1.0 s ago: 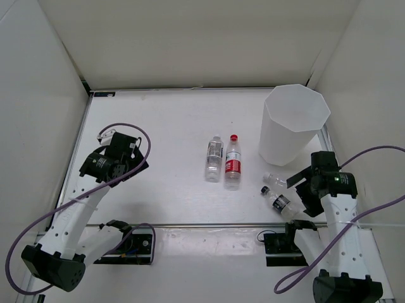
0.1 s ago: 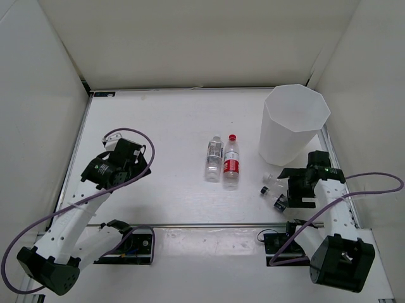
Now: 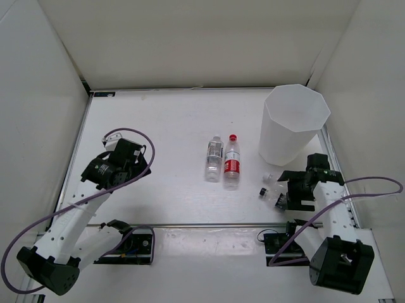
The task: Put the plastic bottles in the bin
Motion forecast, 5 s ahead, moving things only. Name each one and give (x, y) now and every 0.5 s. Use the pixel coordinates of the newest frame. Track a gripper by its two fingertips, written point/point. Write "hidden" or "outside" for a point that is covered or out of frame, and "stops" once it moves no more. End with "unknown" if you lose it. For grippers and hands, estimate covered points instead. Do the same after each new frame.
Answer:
small bottle with black cap: (280, 202) (282, 207) (298, 162) (328, 93) hidden hidden hidden hidden hidden hidden hidden
clear unlabelled bottle: (291, 187) (291, 187) (291, 187) (291, 187) (291, 187) (291, 187) (291, 187) (288, 189) (311, 140) (343, 79) hidden
robot's left gripper: (121, 180)/(144, 170) (121, 182)/(144, 172) (121, 184)/(144, 174) (130, 182)/(153, 175) (130, 182)/(153, 175) (130, 182)/(153, 175) (129, 184)/(153, 177) (129, 184)/(153, 178) (131, 183)/(155, 176) (143, 171)/(166, 165) (174, 147)/(195, 145)
robot's right gripper: (279, 182)/(280, 205) (279, 201)/(280, 217) (290, 157)/(291, 173) (320, 71)/(329, 84) (330, 111)/(340, 137) (289, 179)/(285, 203) (288, 176)/(285, 197) (286, 185)/(287, 194) (297, 144)/(300, 157) (331, 70)/(341, 82) (289, 105)/(312, 119)

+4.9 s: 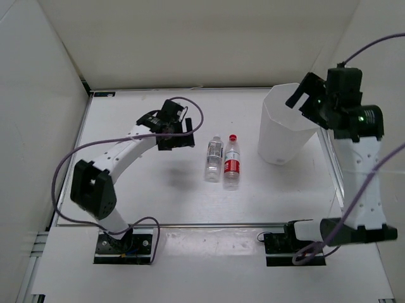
bottle with grey-white label: (215, 158) (215, 158) (216, 147) (231, 78) (273, 71) (288, 101) (294, 114) stops
bottle with red cap and label: (232, 162) (232, 162) (235, 162) (239, 162) (242, 162) (243, 162) (242, 162) (239, 160) (231, 146) (268, 92) hidden
robot's left gripper: (171, 148)/(193, 145) (203, 151)/(222, 151) (206, 162)/(222, 160) (221, 65)/(239, 63) (271, 83)/(287, 83) (259, 96)/(280, 96) (233, 129)/(250, 130) (230, 158)/(247, 157) (226, 164)/(235, 163) (267, 63)/(288, 70) (277, 95)/(298, 105)
robot's right gripper: (288, 102)/(311, 116) (283, 119)/(306, 132) (283, 125)/(307, 137) (289, 125)/(312, 139) (315, 133)/(336, 147) (294, 143)/(314, 157) (291, 146)/(314, 157) (292, 147)/(315, 159) (290, 151)/(313, 162) (297, 149)/(320, 161) (309, 145)/(334, 157)

